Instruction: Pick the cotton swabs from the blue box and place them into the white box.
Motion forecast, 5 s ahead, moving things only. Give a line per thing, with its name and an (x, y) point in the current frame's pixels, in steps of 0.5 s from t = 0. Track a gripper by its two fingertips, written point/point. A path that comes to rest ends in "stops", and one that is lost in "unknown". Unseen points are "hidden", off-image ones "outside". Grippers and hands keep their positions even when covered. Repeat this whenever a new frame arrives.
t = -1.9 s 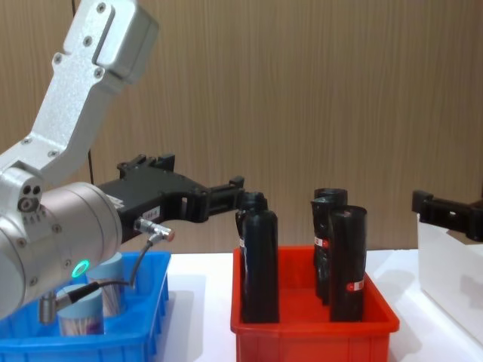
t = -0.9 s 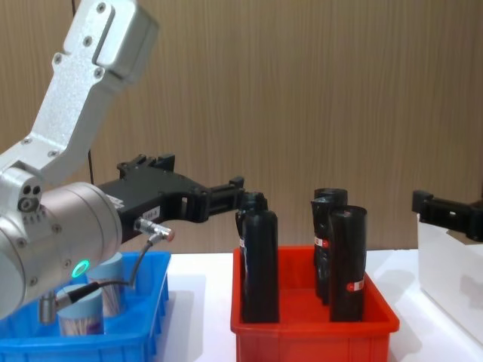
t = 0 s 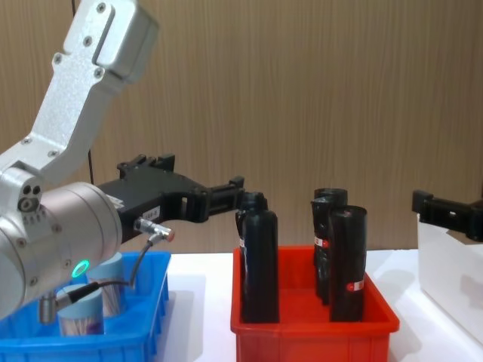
clear swab jar with light blue lid: (81, 317) (81, 317) (81, 317) (81, 317) (81, 317) (81, 317) (81, 317) (81, 317) (82, 317) (86, 316) (88, 295)
left gripper: (239, 186)/(169, 162) (239, 186)/(169, 162) (224, 192)/(157, 171) (185, 210)/(118, 197) (153, 232)/(86, 225) (125, 248)/(57, 244) (115, 266)/(47, 263) (111, 282)/(44, 280) (114, 295)/(56, 292) (114, 306)/(75, 302) (116, 283)/(76, 276)

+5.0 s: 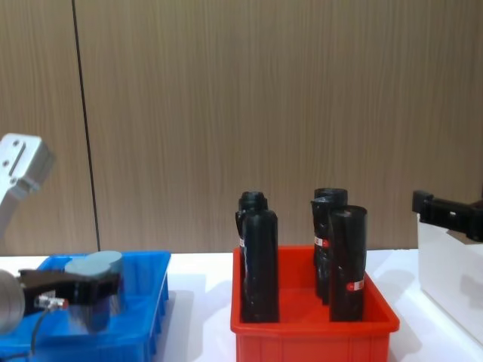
clear swab jar with light blue lid: (88, 295) (118, 252) (176, 222) (243, 206) (299, 191) (319, 185) (330, 182) (333, 180) stops
left gripper: (116, 283)/(76, 276) (145, 237)/(107, 231) (200, 205)/(169, 201) (265, 186)/(243, 183) (321, 169)/(304, 169) (342, 163)/(326, 164) (354, 158)/(339, 160) (357, 157)/(342, 159) stops
right gripper: (417, 201)/(481, 189) (417, 201)/(481, 189) (417, 201)/(481, 189) (417, 201)/(481, 189) (417, 201)/(481, 189) (413, 207)/(478, 194) (408, 214)/(473, 200) (391, 213)/(451, 201) (371, 210)/(425, 201) (350, 207)/(399, 201) (328, 210)/(376, 203)

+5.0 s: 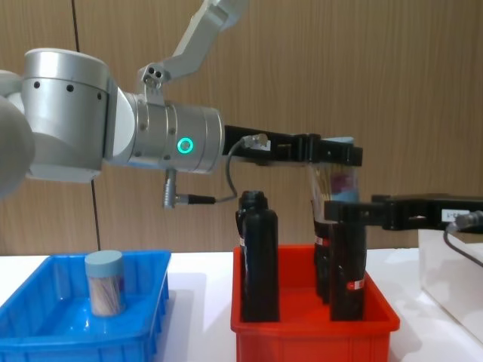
clear swab jar with light blue lid: (334, 179) (334, 179) (334, 180) (333, 181) (334, 178) (333, 175) (346, 177) (392, 179) (456, 173) hidden hidden
left gripper: (358, 157)/(343, 158) (358, 157)/(343, 158) (358, 157)/(343, 158) (358, 157)/(343, 158) (361, 157)/(337, 158) (364, 156)/(317, 160) (365, 156)/(312, 160) stops
right gripper: (328, 210)/(376, 203) (316, 212)/(357, 202) (317, 210)/(345, 202) (317, 209)/(334, 203) (317, 206)/(331, 201) (315, 203)/(329, 198) (328, 205)/(342, 200) (374, 206)/(390, 201) (439, 198)/(459, 193) outside outside

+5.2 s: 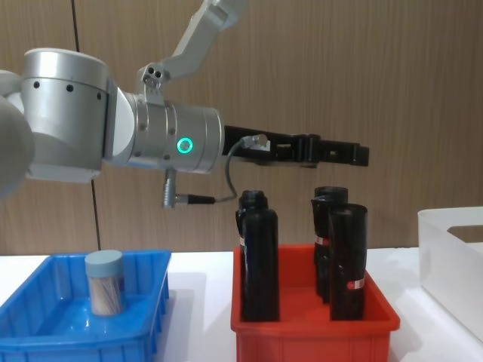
left gripper: (365, 156)/(312, 160) (365, 156)/(312, 160) (365, 156)/(312, 160) (365, 156)/(312, 160) (360, 160)/(307, 161) (355, 164)/(302, 162) (332, 176)/(276, 168) (296, 193)/(237, 177) (264, 194)/(201, 173) (247, 189)/(180, 166) (239, 186)/(169, 162)

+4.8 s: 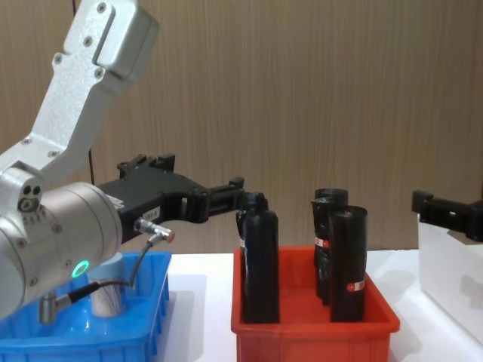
right gripper: (417, 201)/(481, 189) (417, 201)/(481, 189) (417, 201)/(481, 189) (410, 200)/(473, 186) (395, 202)/(452, 188) (377, 206)/(426, 195) (358, 211)/(405, 201) (342, 216)/(388, 207) (335, 217)/(378, 208) (331, 219)/(371, 210) (328, 226)/(361, 217)

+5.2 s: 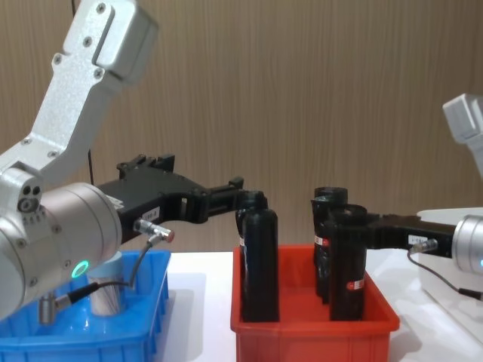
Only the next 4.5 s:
black garbage bag roll: (347, 271) (349, 269) (348, 258) (349, 215) (373, 149) (419, 111) (464, 114) hidden hidden hidden
right gripper: (327, 229)/(358, 220) (324, 232)/(344, 225) (325, 221)/(345, 214) (329, 176)/(349, 172) (352, 111)/(373, 110) (397, 71)/(420, 73) (450, 84)/(470, 85) (481, 119)/(481, 118) outside outside

